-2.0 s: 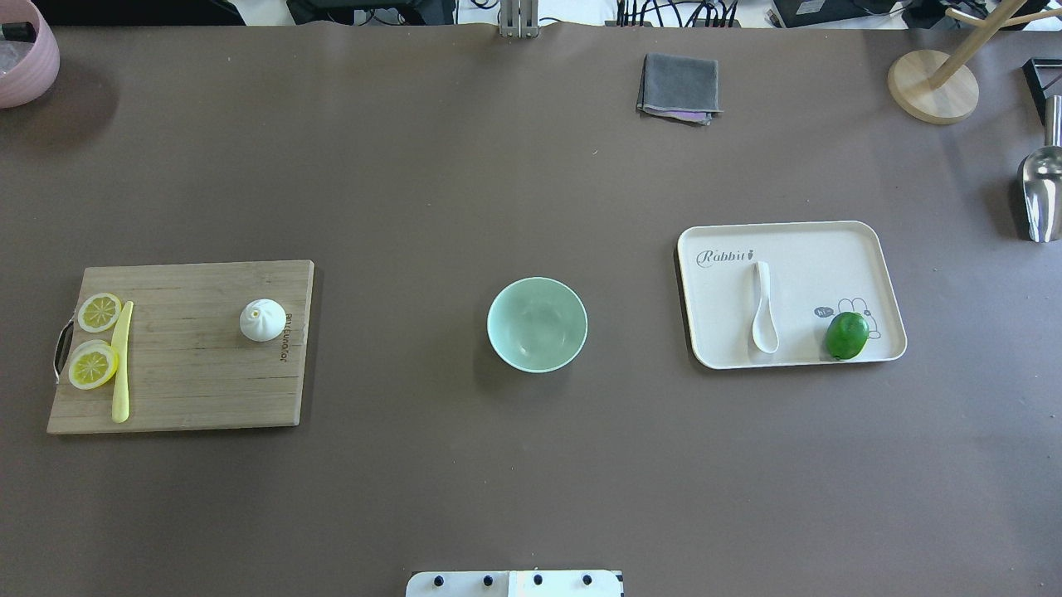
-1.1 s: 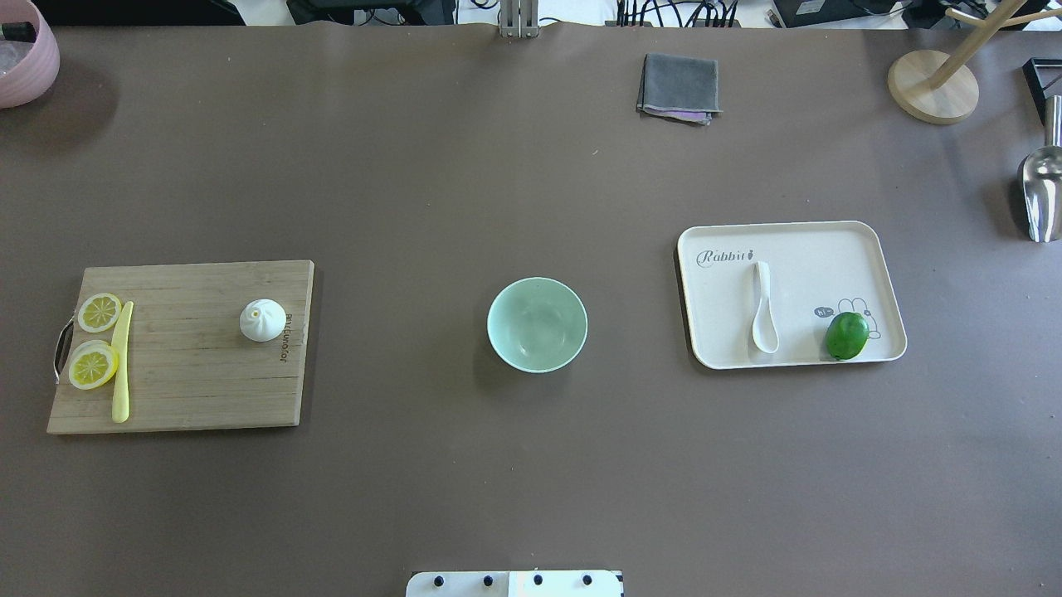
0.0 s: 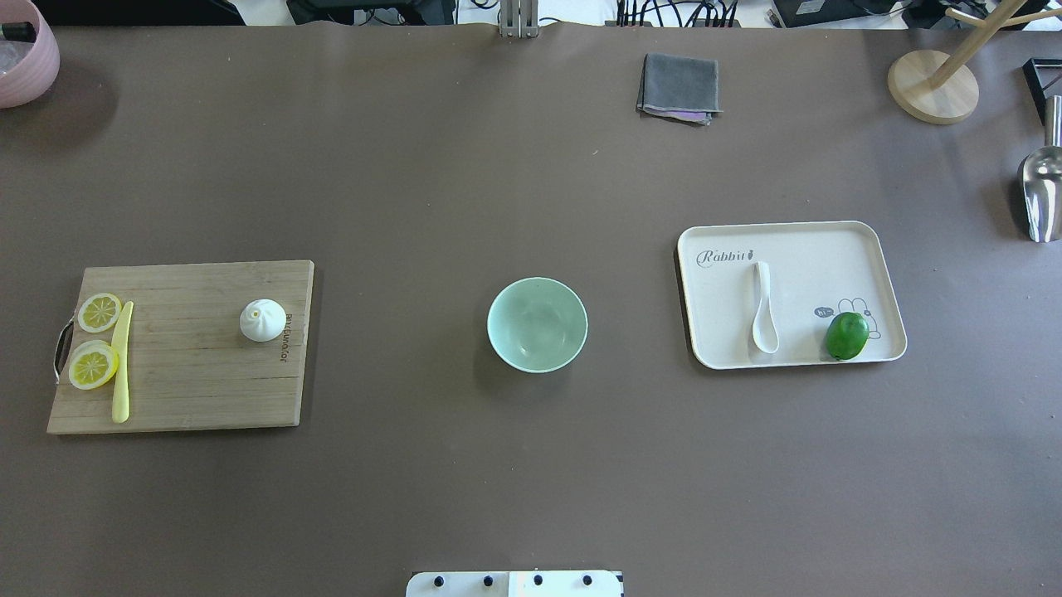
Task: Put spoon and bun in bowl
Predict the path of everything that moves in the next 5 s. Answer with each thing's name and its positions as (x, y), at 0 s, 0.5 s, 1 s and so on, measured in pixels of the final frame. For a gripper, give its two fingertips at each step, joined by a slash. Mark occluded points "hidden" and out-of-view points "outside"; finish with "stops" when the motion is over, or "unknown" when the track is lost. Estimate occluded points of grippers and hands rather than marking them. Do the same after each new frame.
white ceramic spoon: (763, 312) (763, 312) (763, 312) (763, 312) (758, 311) (748, 308) (684, 308) (581, 311) hidden (548, 308) (548, 308)
robot's left gripper: outside outside/(28, 242) (7, 229)/(57, 254) (12, 226)/(62, 251) (13, 224)/(63, 250) (13, 224)/(63, 249) (13, 224)/(63, 249) (14, 224)/(64, 250) (14, 225)/(64, 250) (22, 232)/(73, 254) (101, 274)/(155, 290)
robot's right gripper: outside (963, 245)/(1031, 240) (809, 266)/(871, 269) (753, 273)/(796, 277) (749, 278)/(778, 283) (748, 286)/(760, 289) (682, 260)/(693, 263) (581, 267)/(592, 273) (555, 276)/(570, 286) (550, 228)/(608, 260) (650, 178)/(719, 193)

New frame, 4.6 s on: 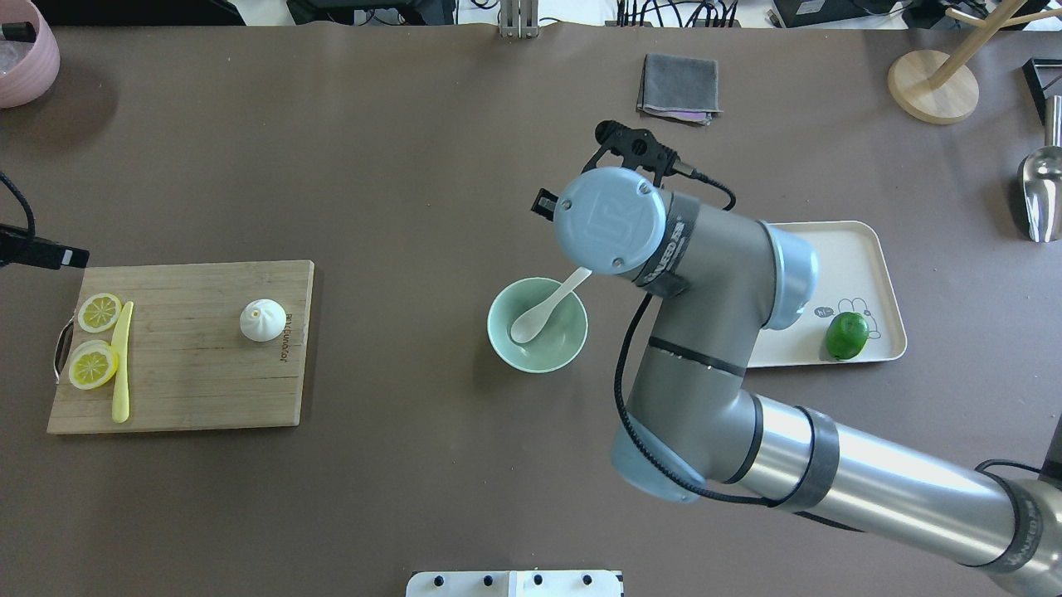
white steamed bun: (262, 320) (265, 319) (268, 319) (272, 318) (362, 325) (452, 332) (514, 337) stops
robot's left gripper: (32, 238)/(83, 258) (121, 285)/(176, 302) (204, 314)/(257, 332) (262, 320)/(291, 330) (349, 285)/(359, 287) (501, 304)/(510, 305) (499, 302)/(554, 304) (393, 263)/(455, 270) (184, 209)/(235, 232) outside outside
robot's right gripper: (559, 216)/(620, 247) (688, 169)/(760, 178) (820, 163)/(889, 154) (846, 165)/(914, 154) (850, 166)/(918, 155) (855, 169)/(923, 159) (861, 173)/(929, 163) (948, 211)/(1019, 200) outside outside outside

